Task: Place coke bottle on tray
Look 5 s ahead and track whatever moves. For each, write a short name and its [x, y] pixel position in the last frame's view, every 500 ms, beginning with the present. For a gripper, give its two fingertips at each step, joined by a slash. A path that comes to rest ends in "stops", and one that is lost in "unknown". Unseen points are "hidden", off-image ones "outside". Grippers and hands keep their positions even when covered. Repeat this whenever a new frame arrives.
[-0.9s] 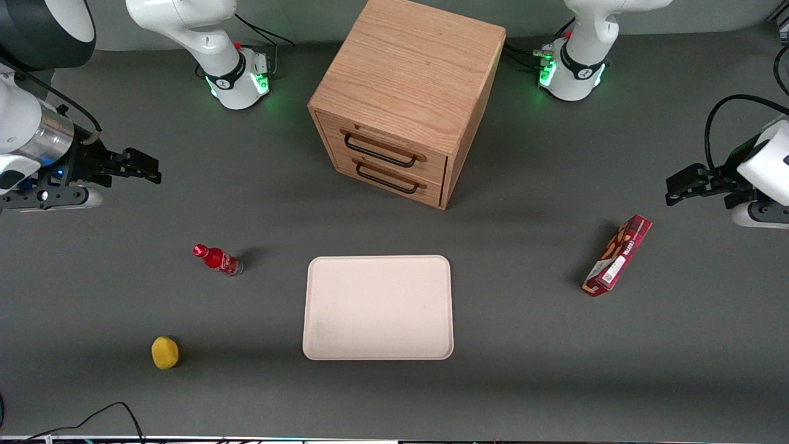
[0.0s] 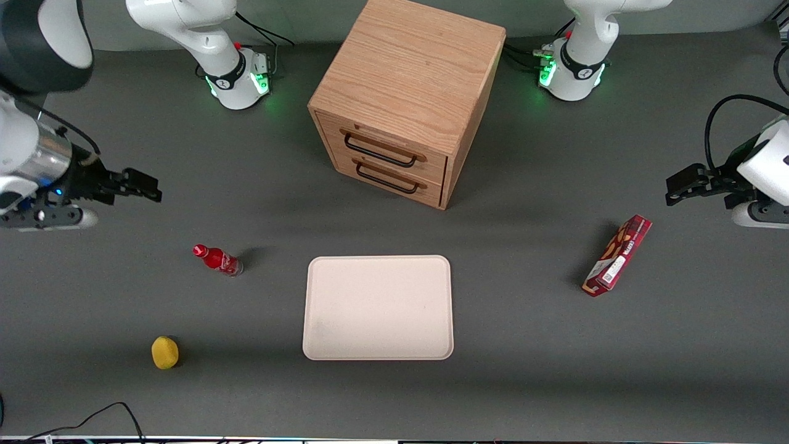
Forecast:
red coke bottle: [218, 260] [218, 260] [218, 260] [218, 260] [218, 259] [210, 249] [193, 241] [174, 232] [279, 294] [318, 329] [320, 334]
gripper: [117, 202]/[160, 200] [156, 238]/[193, 232] [179, 247]/[213, 242] [190, 253]/[212, 249] [200, 259]/[212, 257] [192, 252]/[204, 250] [130, 214]/[144, 211] [135, 232]/[151, 228] [261, 298]/[275, 294] [300, 329]/[313, 325] [304, 332]/[316, 328]

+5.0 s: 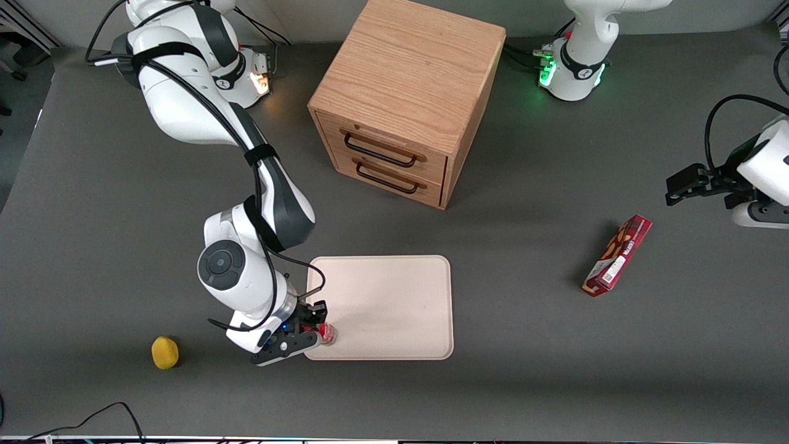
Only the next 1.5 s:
gripper: [304, 332]/[316, 327] [290, 335]/[322, 326] [207, 291]/[249, 283] [128, 205]/[169, 202]

